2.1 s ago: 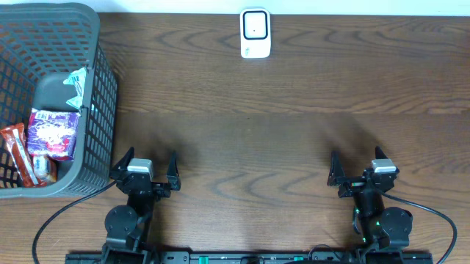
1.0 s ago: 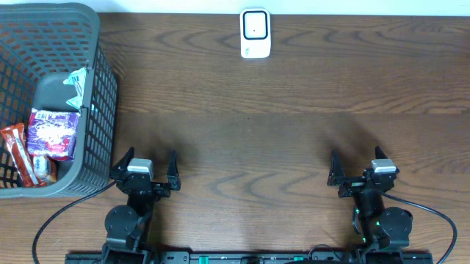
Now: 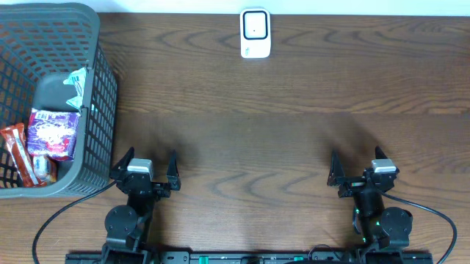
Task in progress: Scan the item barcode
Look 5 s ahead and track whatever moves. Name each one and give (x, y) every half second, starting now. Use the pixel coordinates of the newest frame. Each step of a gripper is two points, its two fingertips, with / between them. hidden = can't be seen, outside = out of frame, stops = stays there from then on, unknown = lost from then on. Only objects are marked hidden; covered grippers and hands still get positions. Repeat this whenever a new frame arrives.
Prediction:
purple printed packet: (53, 134) (53, 134) (53, 134) (53, 134) (53, 134) (53, 134) (53, 134) (53, 134) (53, 134) (45, 122) (35, 108)
red snack bar: (21, 155) (21, 155) (21, 155) (21, 155) (21, 155) (21, 155) (21, 155) (21, 155) (21, 155) (25, 151) (31, 145)
left gripper: (132, 147)/(173, 151) (131, 143)/(175, 150) (131, 140)/(176, 148) (130, 136)/(178, 147) (96, 107)/(168, 120) (53, 72)/(118, 85) (9, 43)/(41, 58) (12, 86)/(35, 91) (38, 111)/(59, 110) (36, 105)/(52, 105) (28, 92)/(38, 93)

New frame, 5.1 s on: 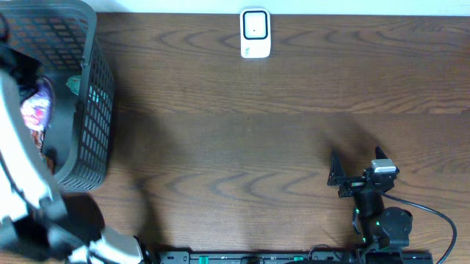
purple printed packet: (33, 105) (58, 59) (116, 50) (186, 70) (213, 101) (237, 103) (262, 104) (267, 105) stops
left gripper: (26, 89)/(35, 91) (52, 56)/(61, 61) (110, 49)/(120, 54) (182, 65)/(192, 68) (205, 85)/(217, 88) (187, 65)/(208, 69) (169, 44)/(199, 49) (48, 46)/(78, 53) (26, 69)/(52, 70) (44, 84)/(66, 81) (62, 95)/(79, 88)

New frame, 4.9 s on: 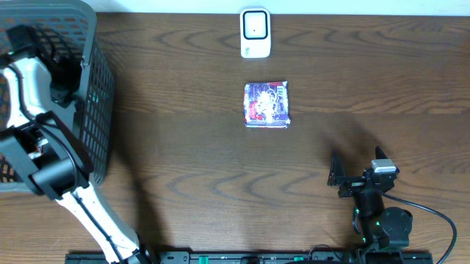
teal wrapper packet: hidden hidden hidden (57, 72) (153, 45) (213, 89) (233, 114) stops
left gripper: (60, 95)/(79, 88) (68, 93)/(77, 91) (58, 92)/(65, 91) (44, 71)/(51, 70) (144, 51)/(153, 53) (211, 85)/(219, 86) (226, 101)/(238, 102) (188, 69)/(209, 72) (105, 47)/(132, 49) (47, 55)/(74, 55) (20, 67)/(45, 68)

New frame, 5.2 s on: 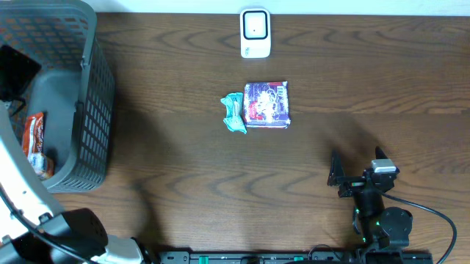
small orange and white pack: (40, 166) (40, 166) hidden hidden (37, 140) (86, 42) (182, 79) (207, 103) (212, 114) stops
left gripper: (9, 72)/(34, 73) (13, 101)/(35, 95) (25, 131)/(46, 125) (36, 156)/(54, 150) (29, 139)/(43, 133) (69, 49)/(83, 46) (175, 76)/(190, 79) (135, 63)/(157, 66) (56, 32)/(84, 32) (31, 70)/(56, 68) (19, 125)/(40, 120)

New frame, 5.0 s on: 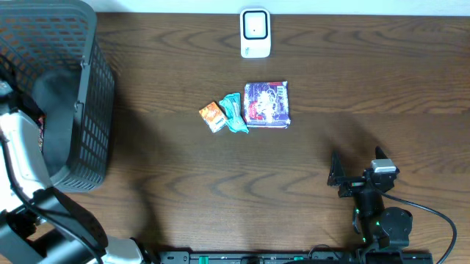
red snack bar: (32, 144) hidden hidden hidden hidden (52, 115) (75, 136) (75, 136) (75, 136) (69, 130) (45, 58)
left gripper: (19, 125)/(40, 120) (25, 135)/(46, 128) (29, 141)/(47, 135) (34, 139)/(41, 135) (31, 112)/(39, 108) (25, 96)/(41, 92) (30, 105)/(53, 97) (42, 120)/(59, 109) (58, 133)/(72, 122) (59, 126)/(66, 121) (40, 62)/(47, 57)

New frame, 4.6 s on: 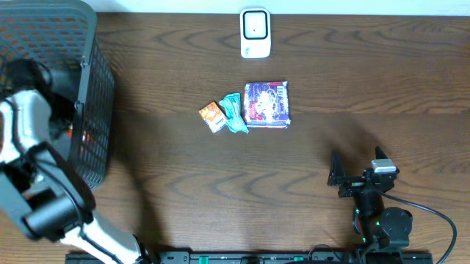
purple printed packet: (267, 105) (267, 105) (267, 105) (267, 105) (267, 105) (267, 105) (267, 105) (267, 105) (267, 105) (271, 105) (319, 91)
red snack bar: (65, 128) (40, 41) (166, 80) (196, 110) (198, 115) stops
left gripper: (57, 125)/(64, 120) (35, 47)/(43, 41) (161, 80)/(170, 80) (189, 101)/(200, 100) (176, 97)/(194, 93) (173, 95)/(192, 91) stops
right gripper: (334, 151)/(377, 147) (334, 151)/(377, 147) (334, 151)/(377, 147) (334, 151)/(377, 147) (334, 151)/(378, 145) (339, 157)/(381, 139) (328, 132)/(355, 121) (308, 104)/(318, 108) (289, 109)/(294, 111) (282, 113)/(287, 112) (314, 98)/(319, 95)

